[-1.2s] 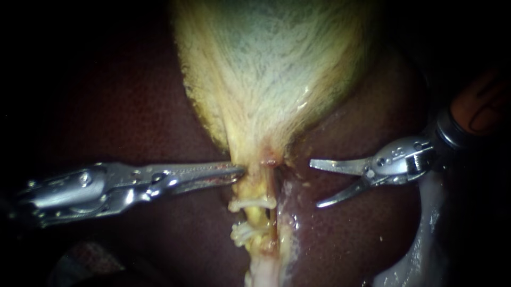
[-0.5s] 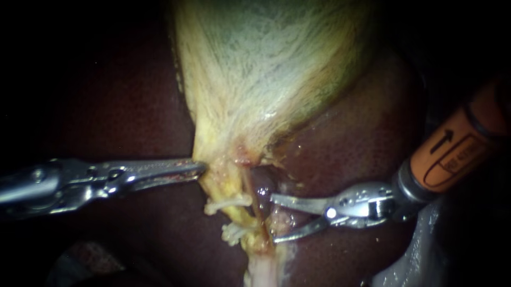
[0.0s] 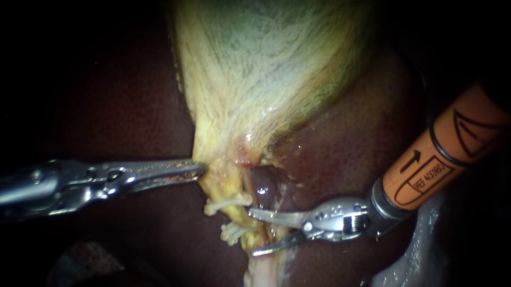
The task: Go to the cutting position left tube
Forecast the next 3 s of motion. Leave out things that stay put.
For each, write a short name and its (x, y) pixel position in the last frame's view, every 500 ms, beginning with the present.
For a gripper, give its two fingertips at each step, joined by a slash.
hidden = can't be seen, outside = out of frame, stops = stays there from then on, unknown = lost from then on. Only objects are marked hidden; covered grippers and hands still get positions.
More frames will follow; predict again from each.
left gripper: (206, 166)/(204, 171) (206, 172)/(204, 178) (206, 179)/(204, 184) (217, 187)/(215, 193) (221, 186)/(219, 192) (224, 182)/(221, 188) (225, 179)/(223, 186)
right gripper: (249, 212)/(253, 254) (241, 208)/(242, 249) (232, 205)/(232, 245) (235, 218)/(226, 257) (231, 221)/(219, 260) (225, 222)/(211, 260) (221, 222)/(207, 260)

